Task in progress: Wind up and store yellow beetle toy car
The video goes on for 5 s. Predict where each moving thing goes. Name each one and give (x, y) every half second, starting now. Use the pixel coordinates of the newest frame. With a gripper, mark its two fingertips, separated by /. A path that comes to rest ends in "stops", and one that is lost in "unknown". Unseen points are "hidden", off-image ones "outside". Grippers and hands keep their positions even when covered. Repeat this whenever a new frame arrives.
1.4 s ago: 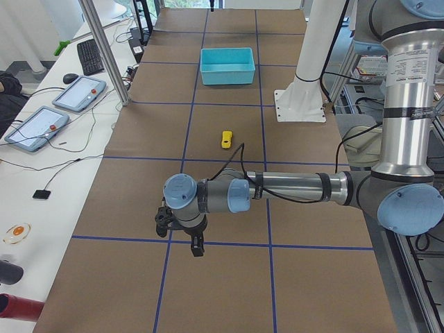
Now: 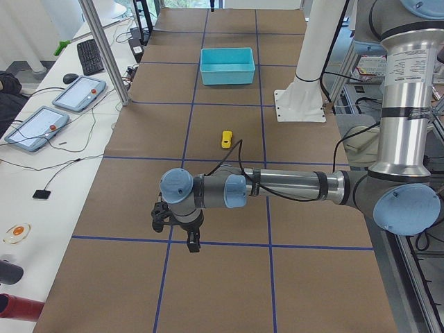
robot's left gripper: (197, 247)/(198, 222) (196, 247)/(197, 222) (197, 249)/(198, 224) (195, 248)/(196, 223) (193, 240)/(194, 216) (184, 214)/(186, 190) (175, 176)/(182, 156) (174, 140)/(186, 125) (178, 122)/(195, 111) (197, 113)/(216, 108) (209, 115)/(228, 114)

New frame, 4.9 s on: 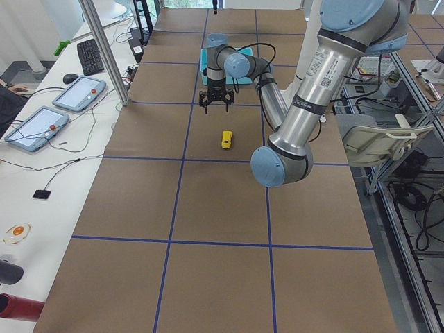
robot's left gripper: (207, 114)/(226, 113) (217, 117)/(236, 117) (218, 122)/(236, 123) (218, 127)/(235, 128) (221, 128)/(238, 129) (222, 131)/(239, 132) (222, 133)/(238, 134) (222, 134)/(238, 135) (221, 135)/(237, 136) (221, 135)/(235, 136) (221, 136)/(233, 137)

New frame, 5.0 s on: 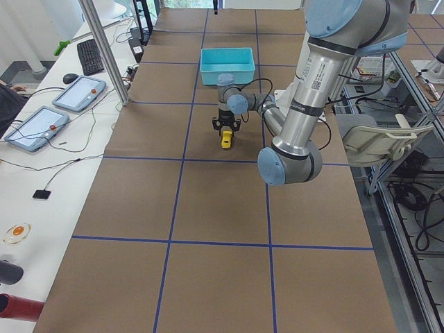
yellow beetle toy car: (226, 139) (224, 139) (222, 139) (221, 139) (219, 139) (218, 139) (217, 142) (216, 146) (216, 150) (217, 154) (217, 156)
robot's left gripper: (221, 136)/(233, 137) (220, 137)/(231, 138) (218, 137)/(227, 138) (215, 135)/(224, 136) (214, 132)/(223, 133) (214, 136)/(223, 136) (212, 140)/(221, 140) (212, 143)/(221, 143) (212, 147)/(221, 148) (213, 150)/(222, 151) (213, 152)/(222, 152)

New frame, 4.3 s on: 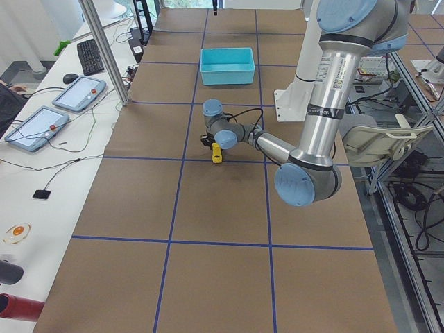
yellow beetle toy car: (216, 153) (217, 155) (218, 158) (218, 160) (218, 162) (219, 164) (219, 166) (221, 175) (223, 187) (223, 187) (221, 166)
robot's left gripper: (212, 149)/(222, 150) (213, 151)/(222, 151) (213, 153)/(223, 153) (213, 156)/(223, 156) (213, 158)/(223, 158) (214, 159)/(223, 159) (214, 161)/(224, 161) (215, 168)/(225, 168) (219, 185)/(229, 185) (214, 195)/(234, 193) (214, 196)/(233, 194)

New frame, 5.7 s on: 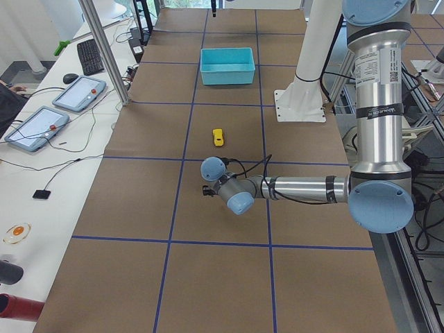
robot's left gripper: (213, 195)/(233, 194) (209, 195)/(229, 193) (195, 199)/(216, 194) (180, 199)/(199, 189) (172, 212)/(184, 192) (168, 243)/(171, 219) (178, 247)/(180, 222) (188, 248)/(187, 223) (191, 251)/(189, 227) (192, 256)/(189, 231) (192, 259)/(189, 234)
robot's right gripper: (215, 19)/(214, 13) (215, 19)/(214, 13) (215, 19)/(214, 13) (212, 21)/(210, 16) (206, 27)/(203, 23) (202, 43)/(195, 38) (207, 60)/(197, 55) (221, 75)/(208, 70) (240, 93)/(225, 90) (244, 109)/(228, 106) (237, 124)/(221, 120)

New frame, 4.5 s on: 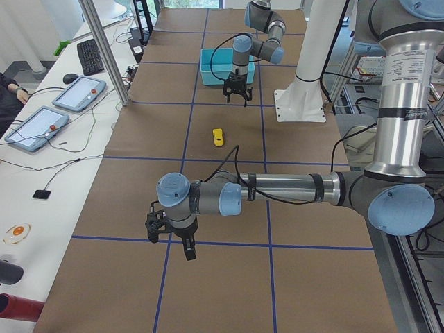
yellow beetle toy car: (218, 137) (218, 137) (218, 137) (218, 137) (218, 137) (218, 137) (218, 137) (218, 137) (220, 130) (223, 122) (225, 113)
robot's left gripper: (192, 255)/(189, 231) (192, 259)/(189, 234) (191, 259)/(188, 234) (191, 260)/(188, 235) (190, 261)/(187, 236) (191, 262)/(188, 237) (191, 263)/(188, 238) (190, 263)/(187, 238) stops
robot's right gripper: (245, 107)/(229, 104) (237, 123)/(221, 120) (239, 125)/(222, 122) (228, 125)/(212, 121) (224, 129)/(208, 125) (228, 133)/(212, 129) (228, 136)/(212, 132) (229, 138)/(213, 134) (227, 139)/(215, 135) (223, 136)/(216, 134) (230, 112)/(223, 110)

